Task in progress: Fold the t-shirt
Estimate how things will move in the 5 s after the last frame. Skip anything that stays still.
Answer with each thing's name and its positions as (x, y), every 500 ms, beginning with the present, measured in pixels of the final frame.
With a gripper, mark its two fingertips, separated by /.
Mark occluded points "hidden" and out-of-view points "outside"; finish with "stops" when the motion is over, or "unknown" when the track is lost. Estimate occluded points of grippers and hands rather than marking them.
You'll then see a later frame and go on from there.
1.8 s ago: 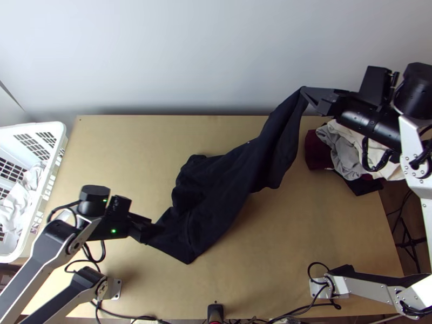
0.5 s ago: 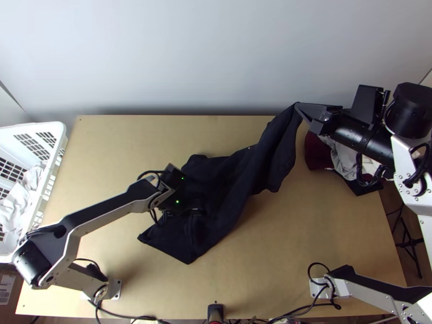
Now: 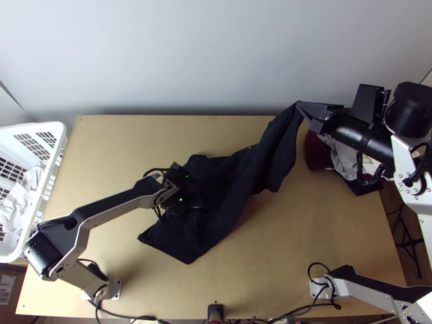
dark navy t-shirt: (221, 186) (221, 186) (224, 161) (215, 91) (199, 78) (212, 112) (213, 145) (208, 176) (199, 184) (192, 166) (192, 148)
robot's left gripper: (190, 214)/(206, 214) (195, 204)/(195, 204) (161, 133)/(161, 133) (71, 61)/(71, 61) (38, 54)/(38, 54) outside outside (32, 175)/(32, 175) (72, 160)/(72, 160) (88, 124)/(88, 124) (118, 102)/(118, 102)
robot's right gripper: (294, 102)/(295, 102) (290, 107)/(290, 107) (307, 87)/(307, 87) (375, 14)/(375, 14) outside outside outside (429, 151)/(429, 151) (349, 125)/(349, 125) (303, 105)/(303, 105) (287, 83)/(287, 83)

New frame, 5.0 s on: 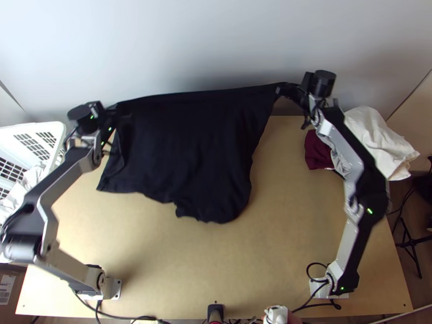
dark navy t-shirt: (192, 148) (190, 148) (189, 148) (186, 156) (183, 162) stops
robot's left gripper: (118, 102)/(118, 102) (127, 97)/(127, 97) (122, 109)/(122, 109) (120, 121)/(120, 121) (121, 127)/(121, 127) (110, 134)/(127, 137) (96, 144)/(114, 146) (94, 171)/(110, 178) (99, 181)/(114, 189) (104, 181)/(120, 188) (103, 179)/(119, 184)
robot's right gripper: (287, 83)/(287, 83) (277, 73)/(277, 73) (272, 86)/(272, 86) (258, 125)/(258, 125) (245, 159)/(245, 159) (233, 174)/(252, 167) (238, 201)/(259, 192) (233, 222)/(251, 211) (231, 227)/(249, 216) (217, 220)/(235, 212) (209, 219)/(227, 211)

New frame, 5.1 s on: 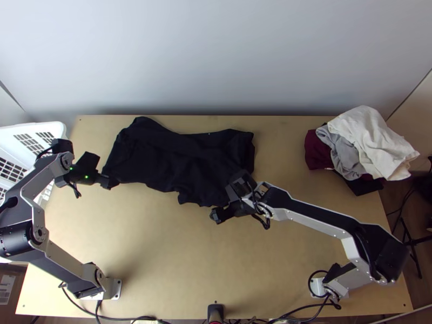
dark navy t-shirt: (182, 162) (182, 162) (183, 165) (185, 173) (187, 176) (188, 176) (188, 176) (188, 176) (190, 174) (197, 172) (197, 172)
robot's left gripper: (103, 178)/(119, 183) (104, 178)/(120, 182) (105, 176)/(121, 181) (105, 175)/(121, 179) (106, 175)/(122, 179) (106, 173)/(123, 176) (105, 170)/(122, 172) (105, 171)/(122, 172) (106, 170)/(123, 172) (112, 175)/(129, 176) (122, 194)/(139, 197)
robot's right gripper: (208, 217)/(227, 209) (212, 207)/(227, 201) (218, 205)/(218, 205) (223, 220)/(224, 220) (222, 235)/(239, 223) (214, 250)/(232, 237) (203, 236)/(222, 228) (208, 225)/(219, 221) (239, 212)/(239, 212) (262, 194)/(262, 193) (262, 187)/(262, 187)

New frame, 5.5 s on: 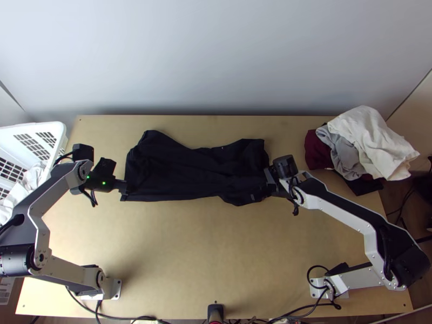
robot's left gripper: (121, 187)/(137, 190) (123, 188)/(140, 191) (121, 187)/(137, 190) (119, 190)/(136, 193) (125, 191)/(142, 194) (132, 197)/(133, 197) stops
robot's right gripper: (258, 187)/(259, 186) (259, 189)/(259, 189) (260, 192)/(260, 192) (258, 193)/(258, 192) (259, 194)/(259, 194) (258, 193)/(259, 193) (249, 199)/(269, 193) (248, 216)/(268, 212) (239, 212)/(258, 208) (243, 211)/(254, 208) (251, 207)/(251, 207)

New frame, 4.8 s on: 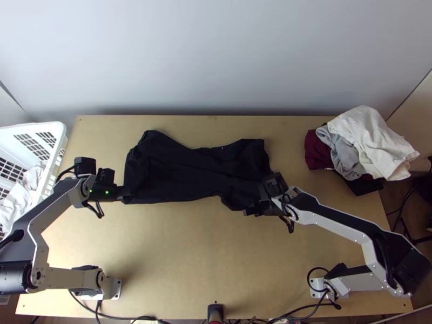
dark navy t-shirt: (197, 173) (196, 169) (195, 164) (195, 160) (200, 159) stops
robot's left gripper: (132, 195)/(132, 195) (129, 194)/(129, 194) (121, 188)/(121, 188) (112, 162)/(112, 162) (123, 143)/(123, 143) (124, 137)/(124, 137) (140, 141)/(140, 141) (119, 136)/(133, 129) (114, 150)/(128, 142) (130, 159)/(141, 149) (141, 157)/(146, 153)
robot's right gripper: (250, 209)/(251, 209) (252, 205)/(252, 205) (257, 194)/(258, 194) (264, 148)/(264, 148) (259, 134)/(259, 134) (257, 131)/(258, 131) (249, 138)/(249, 138) (246, 138)/(264, 137) (257, 140)/(278, 139) (253, 145)/(274, 144) (253, 144)/(274, 144)

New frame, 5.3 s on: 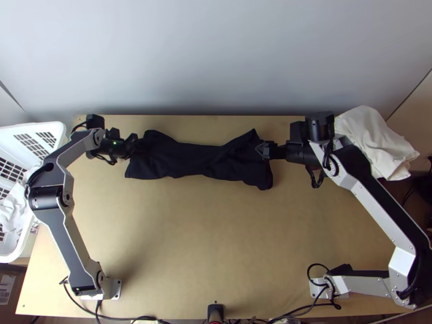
dark navy t-shirt: (200, 160) (191, 158) (198, 158) (208, 157) (218, 157) (227, 156) (231, 157) stops
robot's left gripper: (144, 151)/(144, 151) (135, 142)/(136, 141) (152, 139)/(153, 139) (181, 140)/(182, 140) (212, 144)/(213, 144) (235, 140)/(236, 140) (244, 142)/(260, 138) (236, 117)/(254, 110) (201, 117)/(221, 112) (182, 116)/(202, 112) (166, 119)/(186, 115)
robot's right gripper: (254, 148)/(275, 148) (258, 153)/(280, 154) (259, 163)/(280, 163) (263, 173)/(283, 174) (270, 181)/(289, 182) (271, 190)/(290, 191) (270, 193)/(289, 194) (265, 194)/(284, 196) (261, 179)/(276, 188) (250, 158)/(262, 169) (231, 155)/(244, 166)

